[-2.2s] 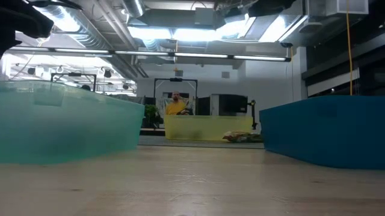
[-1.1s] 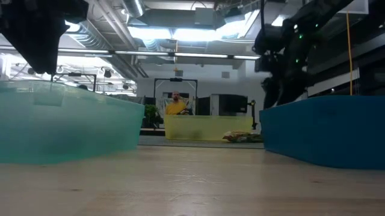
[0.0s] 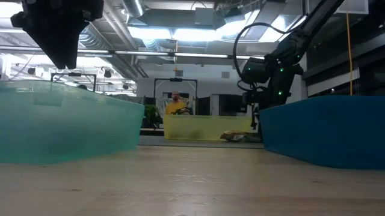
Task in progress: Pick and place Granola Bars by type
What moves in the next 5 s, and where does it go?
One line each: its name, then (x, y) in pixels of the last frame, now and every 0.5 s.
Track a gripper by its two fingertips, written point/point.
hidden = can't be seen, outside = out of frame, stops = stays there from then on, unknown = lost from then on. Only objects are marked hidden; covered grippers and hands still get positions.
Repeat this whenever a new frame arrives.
wrapped granola bar: (244, 137) (257, 97) (274, 54) (297, 8) (330, 5) (330, 35) (343, 88) hidden hidden hidden hidden
robot's left gripper: (62, 69)/(71, 69) (63, 69)/(71, 69) (78, 66)/(86, 66) (84, 67)/(91, 67) (95, 67)/(101, 69) (104, 64)/(109, 66) (107, 56)/(110, 59) (113, 43)/(118, 44) (131, 12)/(136, 6) outside (105, 5)/(105, 5)
robot's right gripper: (261, 141)/(258, 140) (269, 124)/(268, 124) (279, 57)/(278, 58) outside/(308, 1) outside/(333, 0) (367, 56)/(362, 60) outside/(384, 105) outside (288, 55)/(279, 59) (253, 12)/(253, 13) (258, 15)/(258, 15)

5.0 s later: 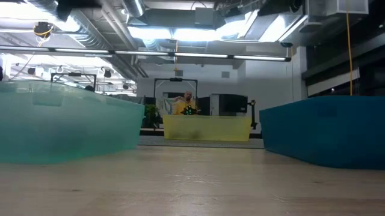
robot's left gripper: (105, 5)/(105, 5) (99, 30)/(99, 30) (103, 52)/(103, 52) (104, 54)/(104, 53) stops
robot's right gripper: (258, 15)/(258, 15) (256, 39)/(256, 39) (273, 37)/(273, 37) (287, 48)/(287, 49) (304, 24)/(304, 24) (301, 56)/(301, 56) (306, 55)/(305, 55) stops

